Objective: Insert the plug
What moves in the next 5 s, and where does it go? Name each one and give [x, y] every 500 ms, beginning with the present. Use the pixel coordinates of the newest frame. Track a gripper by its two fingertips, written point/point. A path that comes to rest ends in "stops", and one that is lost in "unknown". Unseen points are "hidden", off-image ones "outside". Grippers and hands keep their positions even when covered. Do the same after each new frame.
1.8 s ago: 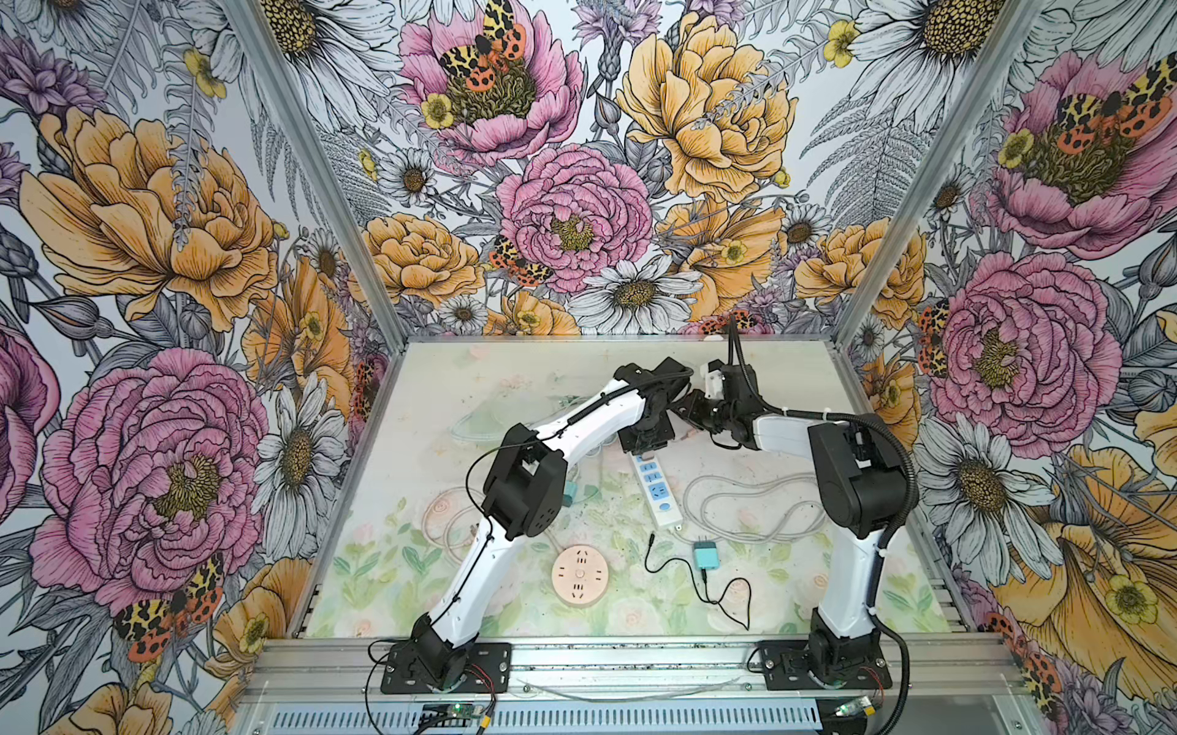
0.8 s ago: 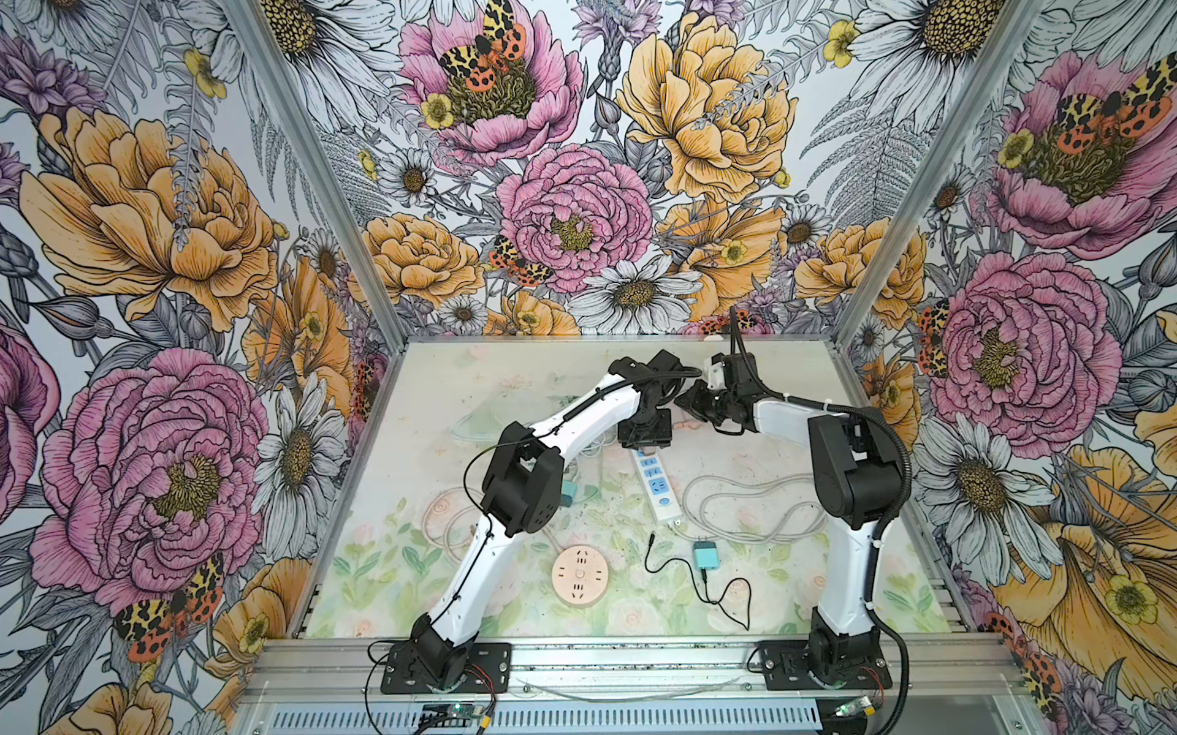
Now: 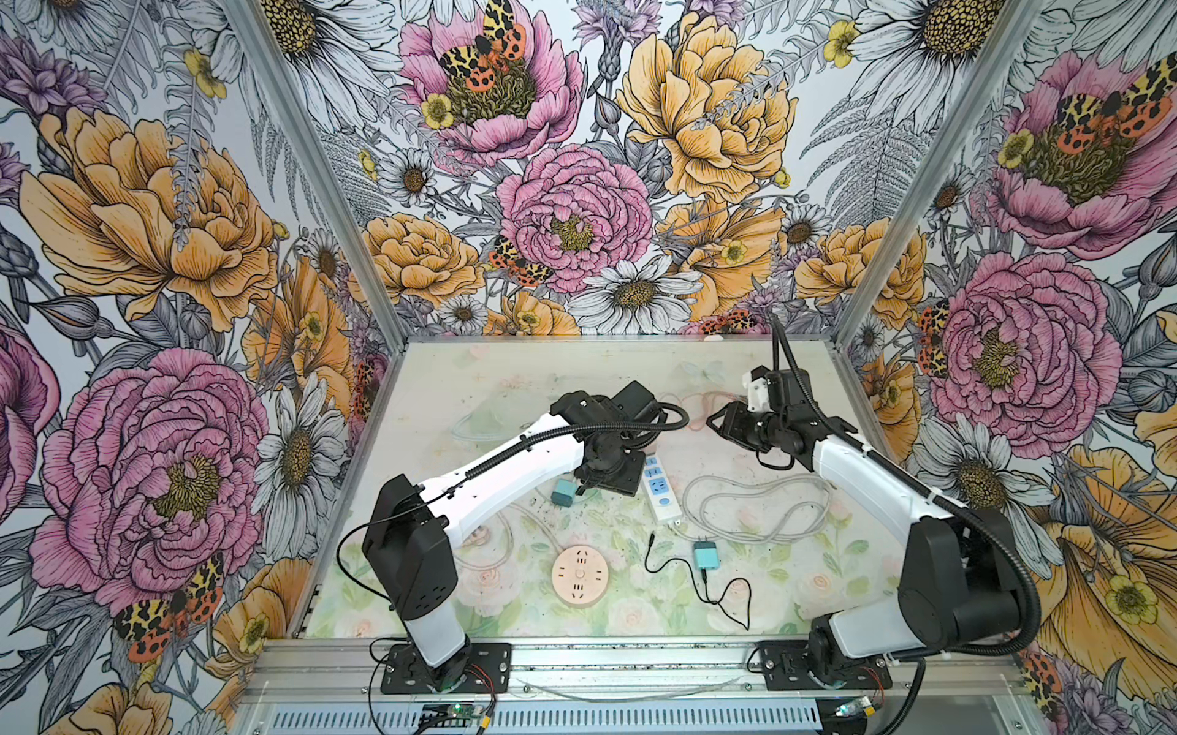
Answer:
teal charger with black cable: [706, 553] [706, 553] [706, 553] hidden hidden hidden [679, 524] [676, 523] [673, 521] [669, 514] [684, 467]
left gripper: [603, 485]/[625, 489] [600, 481]/[622, 485] [592, 474]/[614, 478] [592, 472]/[614, 476] [592, 472]/[614, 476] [619, 482]/[629, 479] [644, 493]/[651, 488] [655, 503]/[663, 497] [664, 513]/[671, 507] [666, 514]/[674, 507] [680, 469]/[685, 460]
right gripper: [708, 426]/[713, 415] [708, 483]/[715, 472] [697, 548]/[704, 535] [697, 564]/[713, 557] [694, 561]/[711, 555] [691, 556]/[703, 547] [679, 539]/[691, 528] [672, 532]/[686, 521] [668, 532]/[682, 521] [666, 527]/[684, 516] [684, 512]/[711, 497]

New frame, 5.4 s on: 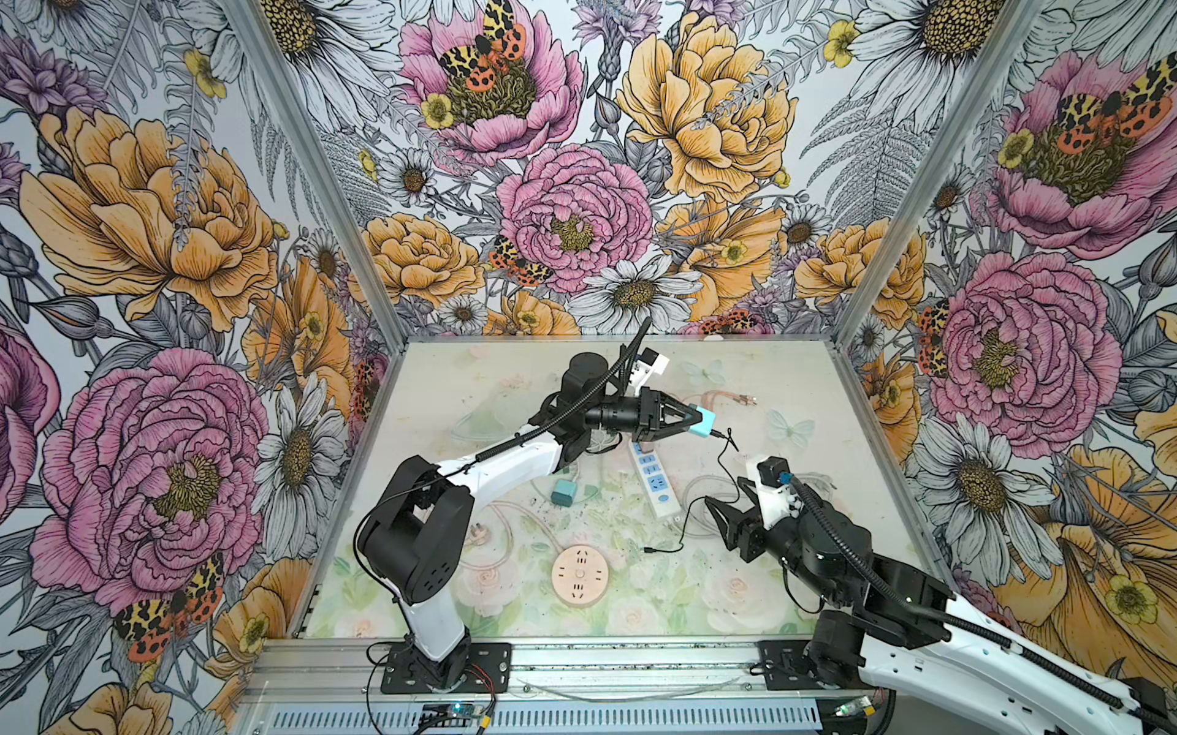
teal charger with black cable: [703, 421] [708, 425] [714, 427] [720, 430] [724, 434] [723, 435] [719, 424] [708, 430] [691, 450] hidden hidden
left gripper: [697, 424]/[701, 415] [702, 429]/[706, 419] [708, 431]/[712, 422] [714, 435]/[718, 426] [717, 440]/[720, 431] [714, 443]/[718, 432] [686, 427]/[689, 417] [639, 420]/[642, 411] [592, 428]/[596, 417] [587, 430]/[590, 419] [578, 430]/[582, 419]
right gripper: [704, 500]/[739, 480] [708, 478]/[731, 466] [708, 459]/[723, 450] [719, 445]/[729, 438] [720, 444]/[729, 436] [718, 446]/[728, 438] [717, 434]/[727, 427] [707, 438]/[715, 429] [690, 458]/[695, 445] [671, 470]/[679, 459] [664, 473]/[672, 462]

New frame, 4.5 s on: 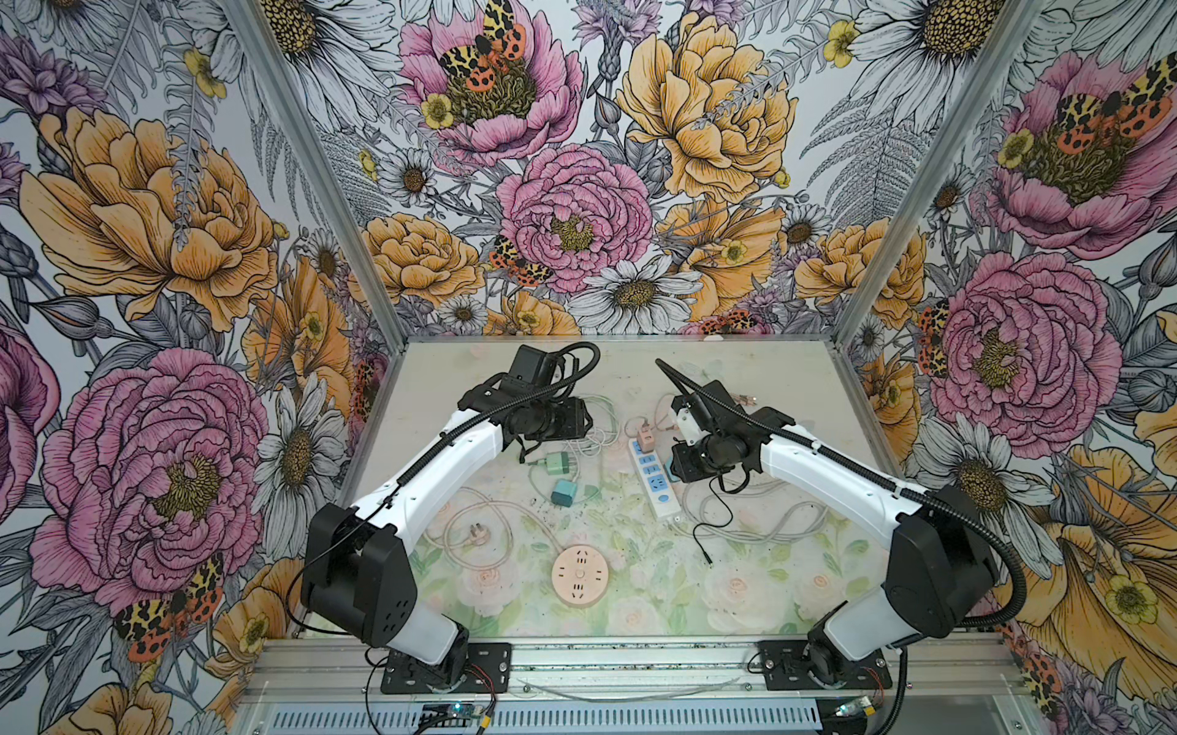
white and blue power strip: [655, 478] [655, 478] [655, 478] [655, 478] [655, 478] [676, 472] [689, 469] stops
pink charger: [647, 441] [647, 441] [647, 441] [647, 441] [647, 441] [671, 434] [686, 430] stops
left gripper: [587, 430]/[590, 419] [578, 430]/[582, 419] [576, 430]/[579, 419] [575, 430]/[578, 419] [572, 431]/[576, 420] [572, 433]/[576, 422] [571, 436]/[575, 425] [571, 440]/[574, 429] [563, 443]/[572, 435] [554, 438]/[570, 437] [560, 428]/[574, 426]
right gripper: [671, 470]/[679, 459] [664, 473]/[672, 462] [660, 475]/[668, 464] [656, 477]/[664, 466] [650, 481]/[661, 470] [671, 477]/[682, 468] [688, 476]/[697, 467] [694, 481]/[699, 468] [700, 484]/[703, 466] [692, 478]/[696, 461] [676, 472]/[680, 456]

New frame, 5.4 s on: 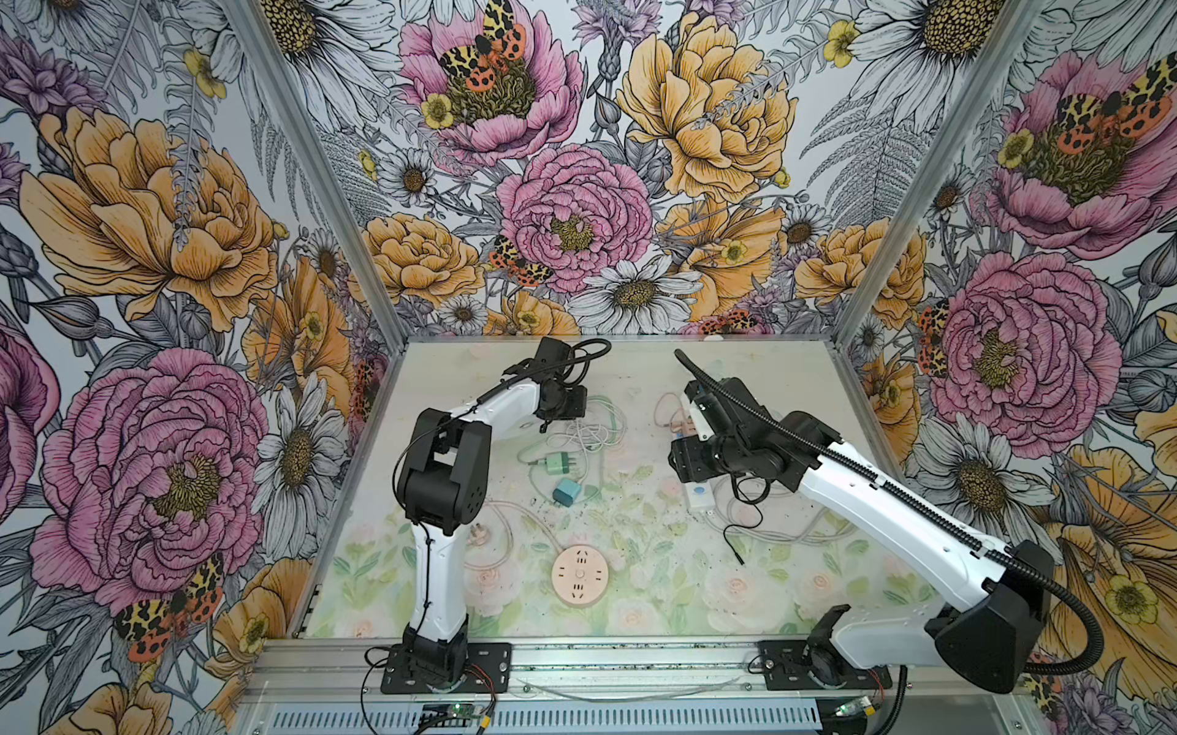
teal charger with white cable: [566, 492] [566, 492] [566, 492] [566, 492] [566, 492] [569, 491] [574, 512] [576, 526] [576, 527] hidden hidden
left gripper: [566, 419]/[574, 419] [571, 406]/[580, 404] [568, 429]/[585, 427] [569, 430]/[584, 429] [572, 432]/[579, 432] [593, 421]/[598, 417] [620, 455]/[626, 449] [618, 481]/[629, 476] [570, 526]/[590, 529] [563, 535]/[583, 541] [566, 533]/[586, 540]
right gripper: [671, 469]/[675, 452] [664, 462]/[668, 446] [648, 457]/[653, 442] [642, 456]/[645, 441] [640, 456]/[644, 441] [647, 458]/[650, 443] [651, 466]/[655, 451] [652, 470]/[656, 455] [647, 476]/[653, 461] [650, 485]/[655, 470] [651, 485]/[657, 470]

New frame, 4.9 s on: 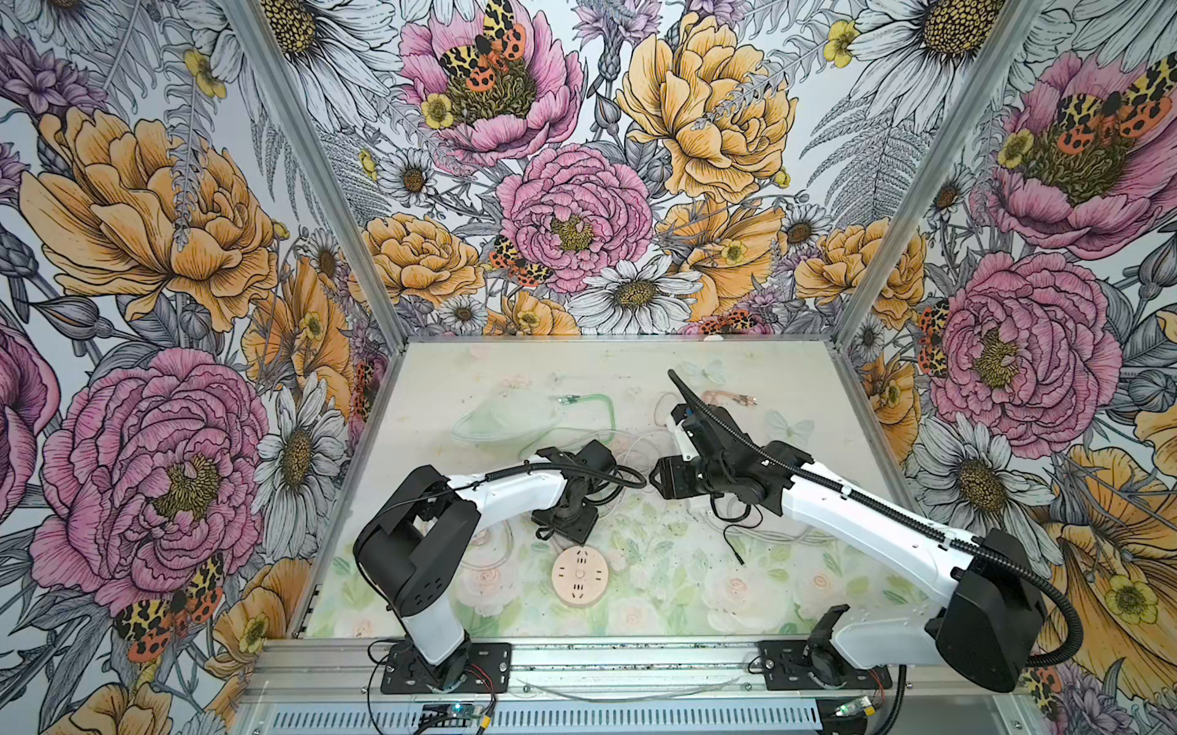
left gripper: [565, 535]/[585, 542] [574, 527]/[592, 533] [581, 527]/[600, 534] [583, 526]/[600, 533] [594, 523]/[609, 526] [616, 511]/[627, 507] [637, 499]/[646, 489] [642, 496]/[650, 485] [644, 496]/[651, 485] [644, 496]/[651, 480] [563, 524]/[581, 524]

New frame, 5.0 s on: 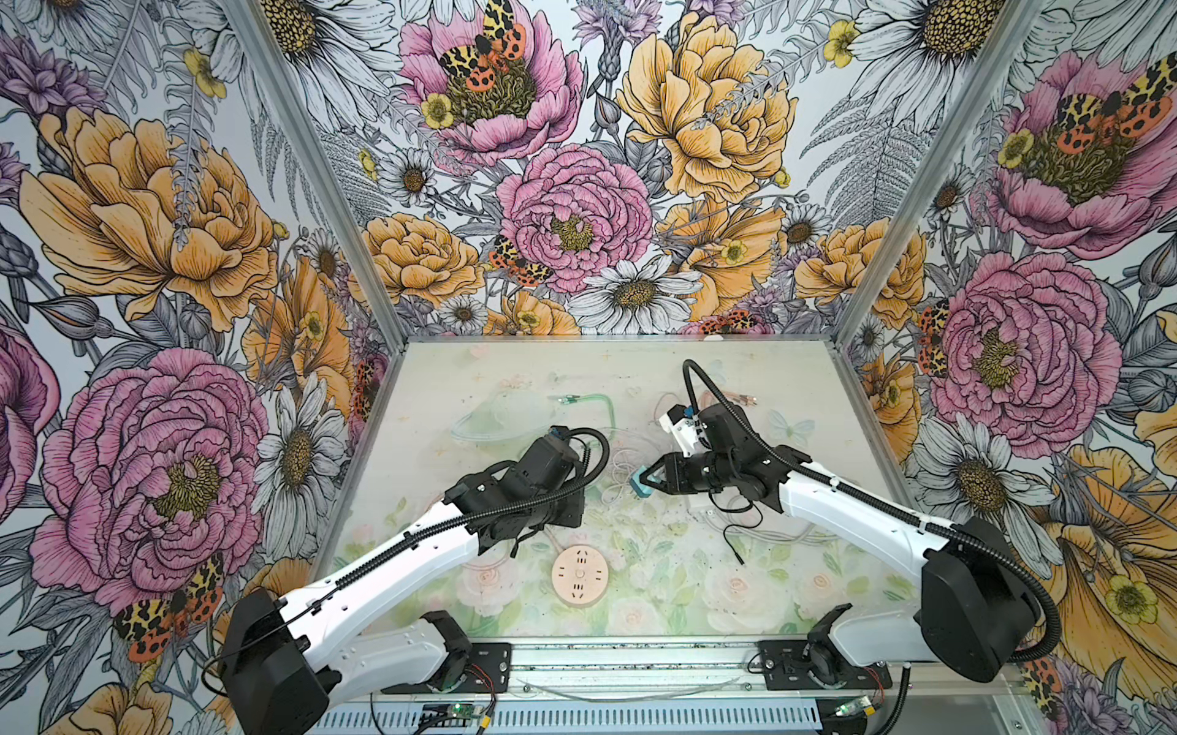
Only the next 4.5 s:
teal charger with white cable: [642, 483] [650, 482] [658, 481] [671, 491] [679, 491] [669, 496] [665, 492] [654, 495] [632, 511] [620, 520]
round pink socket: [579, 573] [582, 573] [585, 573] [612, 549] [614, 522] [614, 520] [609, 526] stops
left gripper: [563, 524]/[581, 524] [556, 556]/[573, 549] [550, 588]/[565, 575] [588, 577]/[601, 560] [598, 544]/[609, 529] [554, 507]/[570, 496] [541, 513]/[559, 502] [531, 513]/[549, 502] [526, 506]/[543, 495] [520, 502]/[537, 491]
right gripper: [640, 487]/[645, 476] [648, 486]/[654, 475] [657, 485]/[662, 474] [668, 494]/[675, 483] [675, 494]/[682, 483] [666, 500]/[673, 489] [661, 495]/[668, 484] [650, 499]/[658, 488] [629, 516]/[637, 505] [616, 526]/[625, 514]

